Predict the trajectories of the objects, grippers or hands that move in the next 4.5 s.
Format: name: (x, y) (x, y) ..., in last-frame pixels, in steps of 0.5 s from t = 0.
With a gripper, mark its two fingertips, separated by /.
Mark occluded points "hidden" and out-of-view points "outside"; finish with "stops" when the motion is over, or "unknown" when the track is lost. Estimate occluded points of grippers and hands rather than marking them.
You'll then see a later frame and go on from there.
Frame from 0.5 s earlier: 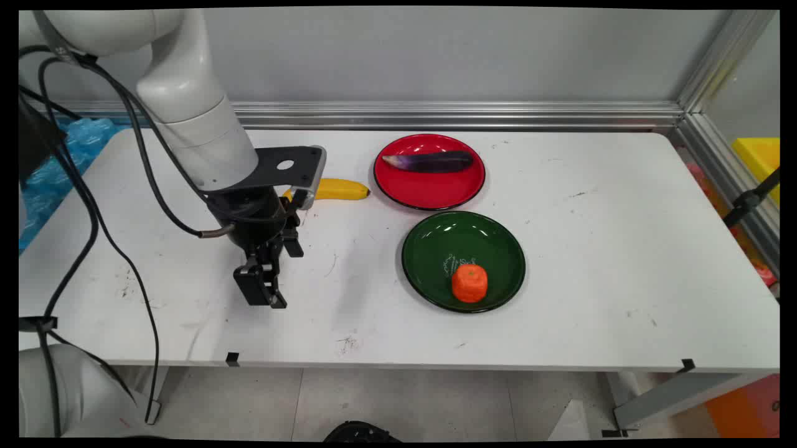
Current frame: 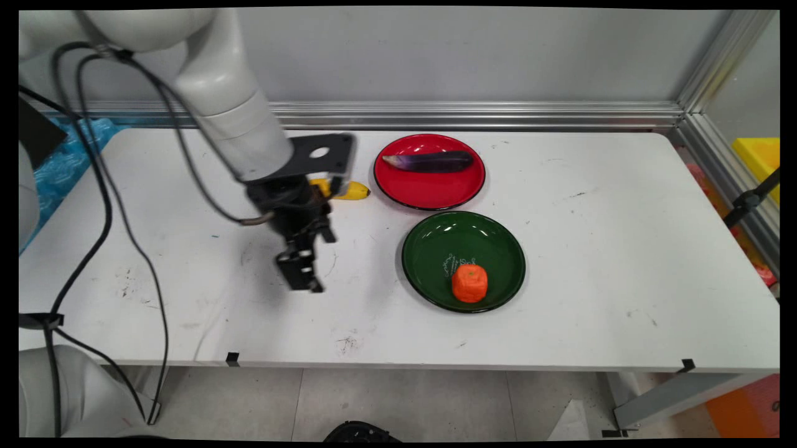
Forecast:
orange carrot piece: (470, 284) (470, 284) (470, 284) (470, 284) (471, 282) (475, 273) (478, 231) (468, 190) (456, 170) (441, 174)
black robot gripper: (316, 290)/(330, 240) (378, 289)/(387, 240) (440, 288)/(443, 239) (467, 292)/(469, 245) (472, 295)/(473, 255) (476, 284)/(475, 260) (479, 242)/(477, 220) (470, 199)/(469, 179) (457, 179)/(458, 161) (443, 182)/(444, 164)

